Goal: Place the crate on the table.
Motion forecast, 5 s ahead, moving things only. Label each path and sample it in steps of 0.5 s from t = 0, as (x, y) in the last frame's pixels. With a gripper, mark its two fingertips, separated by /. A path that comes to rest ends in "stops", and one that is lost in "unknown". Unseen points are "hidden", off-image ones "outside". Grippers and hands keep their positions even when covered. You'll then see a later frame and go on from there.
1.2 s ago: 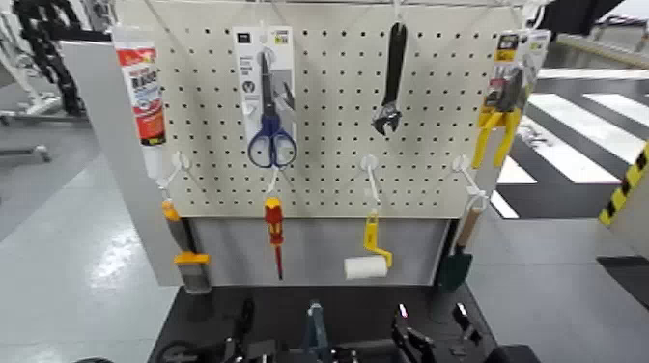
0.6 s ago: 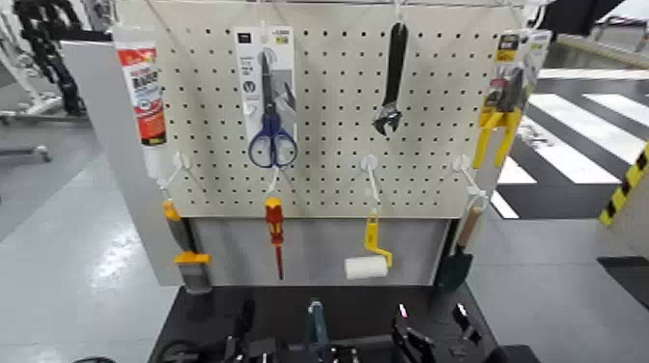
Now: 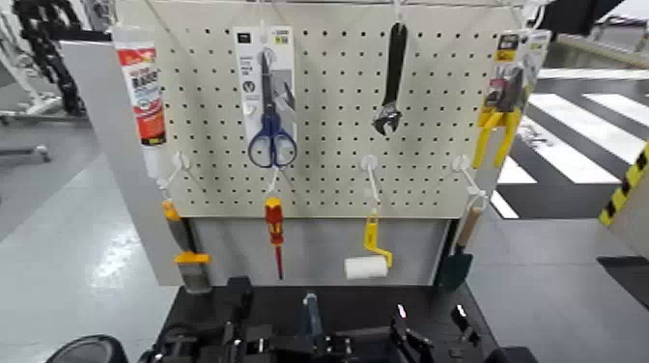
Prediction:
dark blue crate with handle: (318, 353) (319, 348) (319, 343) stops
left gripper: (348, 342)/(349, 353) (347, 330)/(348, 340) (347, 318)/(347, 328) (346, 308)/(346, 317) (342, 305)/(342, 313) (338, 302)/(337, 310) (324, 300)/(327, 307) (294, 300)/(310, 304) (264, 300)/(292, 302) (227, 304)/(267, 304) (178, 313)/(232, 312)

